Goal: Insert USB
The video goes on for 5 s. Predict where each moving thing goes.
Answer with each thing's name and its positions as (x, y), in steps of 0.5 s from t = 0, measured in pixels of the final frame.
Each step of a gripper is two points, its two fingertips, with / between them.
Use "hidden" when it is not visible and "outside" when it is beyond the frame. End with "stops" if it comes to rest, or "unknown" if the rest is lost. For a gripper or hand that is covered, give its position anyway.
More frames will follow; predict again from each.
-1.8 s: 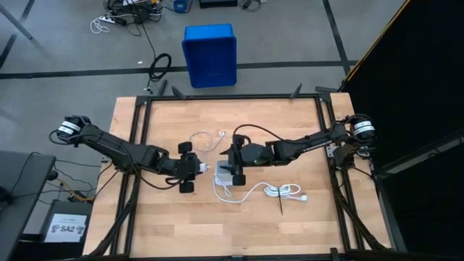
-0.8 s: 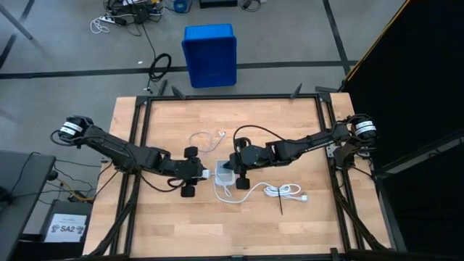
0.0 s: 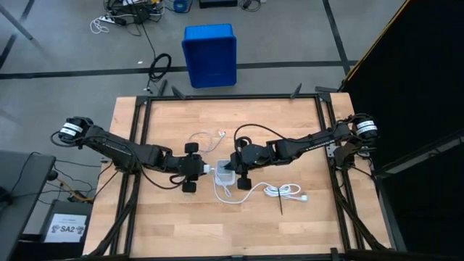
robot's right gripper: (227, 171)/(227, 171) (227, 167)/(227, 167) (230, 162)/(230, 162) (227, 165)/(227, 165) (227, 165)/(227, 165) (227, 166)/(227, 166) (227, 166)/(227, 166) (225, 164)/(225, 164) (238, 158)/(239, 157) (235, 166)/(235, 166) (234, 167)/(234, 167)

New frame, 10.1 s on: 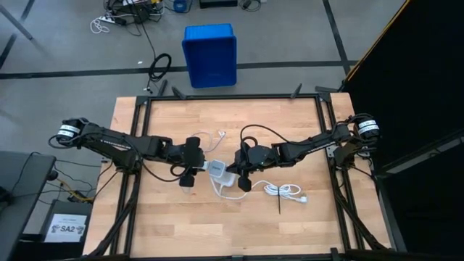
robot's right gripper: (225, 170)/(225, 170) (226, 169)/(226, 169) (227, 169)/(227, 169) (227, 171)/(228, 166) (229, 175)/(231, 163) (225, 178)/(227, 162) (216, 182)/(219, 164) (216, 177)/(218, 165) stops

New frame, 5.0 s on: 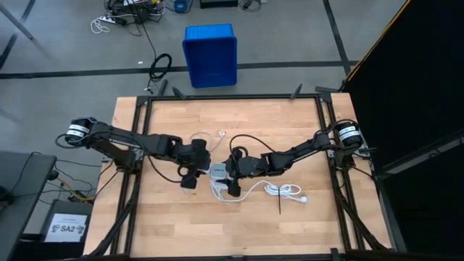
robot's left gripper: (209, 169)/(207, 175) (214, 165)/(212, 175) (213, 158)/(211, 168) (200, 162)/(199, 167) (200, 168)/(199, 171) (203, 169)/(202, 171) (203, 171)/(203, 171) (203, 175)/(202, 175) stops

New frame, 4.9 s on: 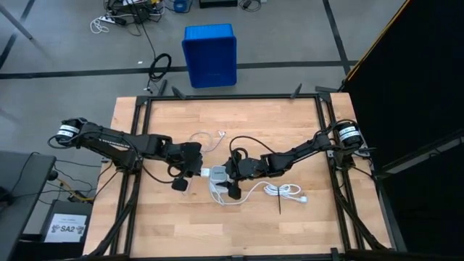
white USB charger: (205, 173) (205, 170) (207, 166) (211, 160) (216, 152) (218, 151) (223, 147) stops
white power strip tower: (219, 178) (219, 177) (219, 172) (222, 165) (228, 158) (230, 157) (236, 155) stops
thin pink USB cable: (199, 153) (199, 152) (200, 151) (201, 150) (203, 147) (204, 146) stops
robot's left gripper: (202, 176)/(202, 176) (203, 172)/(200, 180) (212, 152)/(211, 164) (200, 143)/(200, 156) (203, 146)/(203, 158) (203, 146)/(203, 158) (202, 145)/(201, 157) (200, 144)/(200, 156) (188, 139)/(189, 151) (196, 136)/(199, 147) (215, 138)/(216, 148)
robot's right gripper: (215, 180)/(217, 167) (215, 179)/(217, 167) (215, 176)/(217, 164) (220, 172)/(221, 159) (230, 163)/(232, 151) (227, 163)/(230, 147) (231, 159)/(233, 145) (231, 156)/(234, 141) (243, 152)/(246, 139) (249, 147)/(252, 135) (243, 152)/(245, 140)

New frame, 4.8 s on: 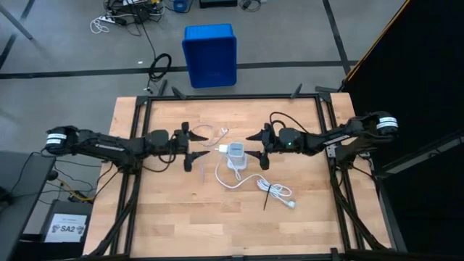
robot's left gripper: (209, 140)/(210, 151) (223, 141)/(223, 153) (225, 142)/(224, 156) (227, 141)/(227, 155) (227, 142)/(226, 155) (228, 142)/(228, 154) (228, 146)/(228, 152) (229, 142)/(229, 155) (228, 147)/(228, 152) (219, 144)/(219, 150) (220, 144)/(220, 150)
robot's right gripper: (244, 152)/(245, 140) (244, 152)/(245, 141) (245, 157)/(246, 144) (243, 160)/(244, 143) (233, 162)/(234, 147) (234, 160)/(234, 148) (234, 160)/(234, 148) stops

